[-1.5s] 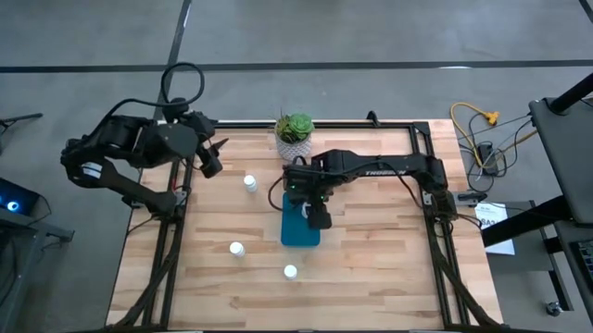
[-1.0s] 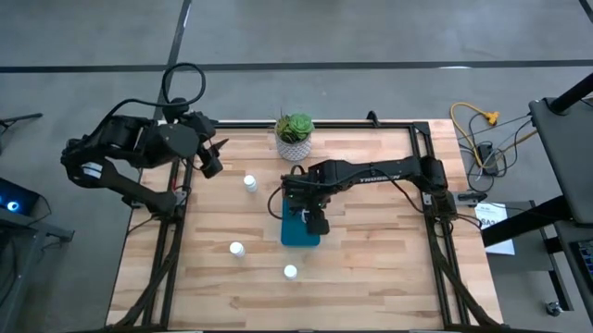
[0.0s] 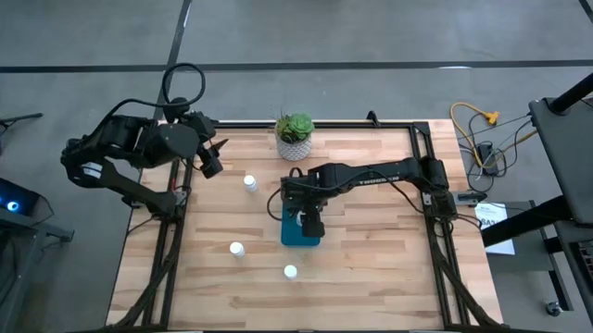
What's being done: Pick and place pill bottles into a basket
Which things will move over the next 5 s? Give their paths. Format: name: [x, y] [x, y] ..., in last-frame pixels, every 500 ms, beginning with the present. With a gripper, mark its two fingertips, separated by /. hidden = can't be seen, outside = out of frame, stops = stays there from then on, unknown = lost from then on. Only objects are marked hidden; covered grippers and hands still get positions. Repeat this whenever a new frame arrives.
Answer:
robot's right gripper: [302, 220]/[302, 212] [304, 220]/[303, 212] [307, 222]/[306, 214] [310, 223]/[309, 215] [309, 223]/[308, 212] [307, 219]/[306, 208] [304, 205]/[303, 193] [313, 180]/[313, 170] [330, 163]/[330, 152] [337, 168]/[337, 159] [338, 171]/[337, 161]

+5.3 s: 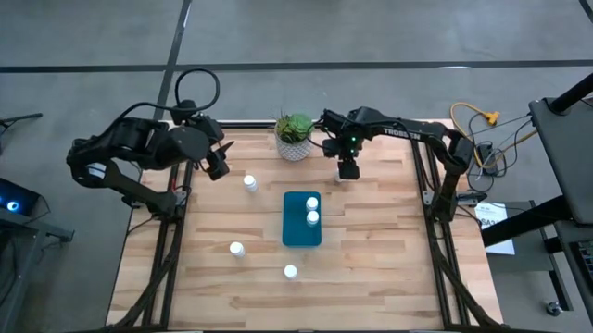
white pill bottle: [340, 173] [340, 173] [340, 173] [340, 173] [340, 173] [338, 172] [334, 166] [327, 165] [319, 179] [317, 196] [311, 212]
robot's right gripper: [339, 170]/[338, 161] [341, 174]/[340, 165] [338, 175]/[337, 166] [340, 179]/[340, 170] [338, 178]/[338, 171] [337, 178]/[338, 171] [334, 168]/[334, 161] [328, 166]/[327, 158] [321, 181]/[320, 172] [323, 200]/[321, 190] [316, 218]/[313, 209]

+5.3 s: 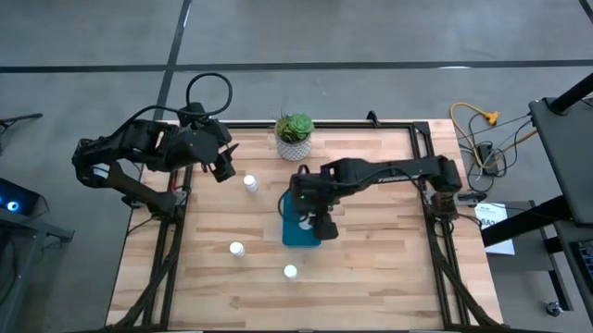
white pill bottle: [307, 221] [304, 227] [305, 230] [308, 232] [312, 233] stops
robot's left gripper: [229, 127]/[237, 142] [227, 126]/[235, 141] [224, 127]/[231, 142] [223, 127]/[231, 142] [223, 127]/[231, 142] [223, 127]/[231, 142] [223, 127]/[231, 142] [221, 131]/[228, 146] [213, 156]/[214, 172] [228, 177]/[227, 193] [250, 197]/[246, 213]
robot's right gripper: [309, 223]/[307, 214] [307, 230]/[305, 221] [308, 232]/[307, 224] [309, 235]/[308, 226] [313, 236]/[312, 228] [314, 238]/[312, 226] [309, 234]/[308, 221] [308, 208]/[308, 194] [305, 175]/[310, 162] [312, 144]/[321, 134] [324, 124]/[335, 115]

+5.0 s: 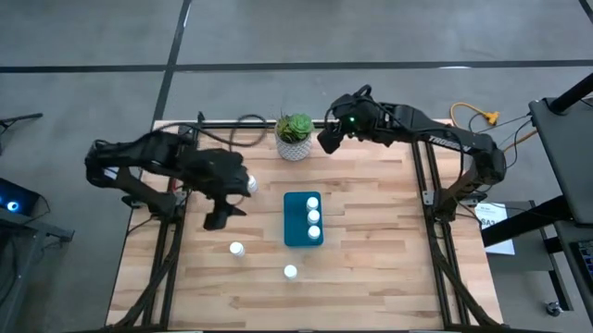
robot's left gripper: [250, 197]/[246, 213] [269, 211]/[265, 227] [279, 227]/[275, 243] [287, 242]/[281, 257] [293, 244]/[286, 258] [292, 248]/[284, 262] [296, 252]/[288, 266] [296, 261]/[289, 275] [296, 265]/[289, 279] [292, 266]/[285, 279] [297, 267]/[290, 280]
robot's right gripper: [324, 124]/[335, 115] [331, 117]/[342, 108] [343, 105]/[353, 96] [345, 112]/[354, 103] [344, 114]/[354, 104] [338, 122]/[347, 114] [337, 127]/[346, 118] stops

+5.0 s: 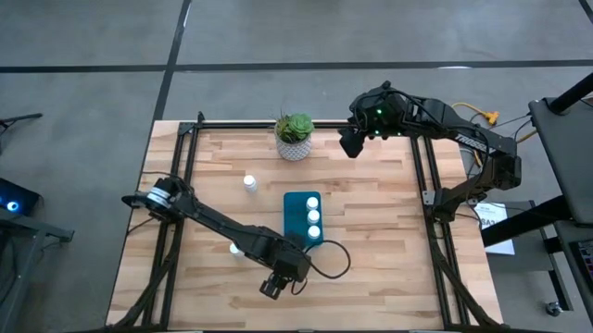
robot's left gripper: [297, 267]/[290, 280] [297, 266]/[291, 279] [296, 265]/[291, 275] [291, 260]/[287, 269] [293, 239]/[291, 248] [298, 220]/[297, 229] [301, 224]/[300, 233] [303, 227]/[302, 236] [299, 228]/[299, 238] [302, 229]/[302, 241] [302, 224]/[302, 236]

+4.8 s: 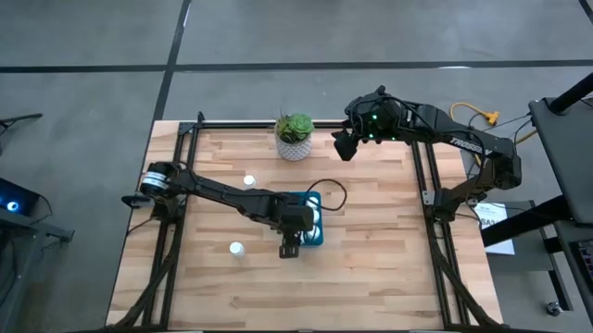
robot's left gripper: [302, 227]/[301, 239] [289, 220]/[290, 232] [265, 230]/[264, 243] [241, 236]/[240, 249] [235, 235]/[234, 248] [238, 241]/[237, 254] [240, 243]/[239, 255] [239, 244]/[238, 256] [240, 248]/[239, 257] [242, 243]/[241, 252] [249, 231]/[249, 240]
robot's right gripper: [332, 134]/[341, 125] [332, 133]/[340, 124] [332, 133]/[340, 124] [323, 126]/[332, 117] [316, 134]/[324, 124] [314, 137]/[321, 127] [314, 137]/[321, 127] [314, 137]/[321, 127] [314, 138]/[321, 127] [314, 137]/[321, 127] [324, 127]/[332, 117]

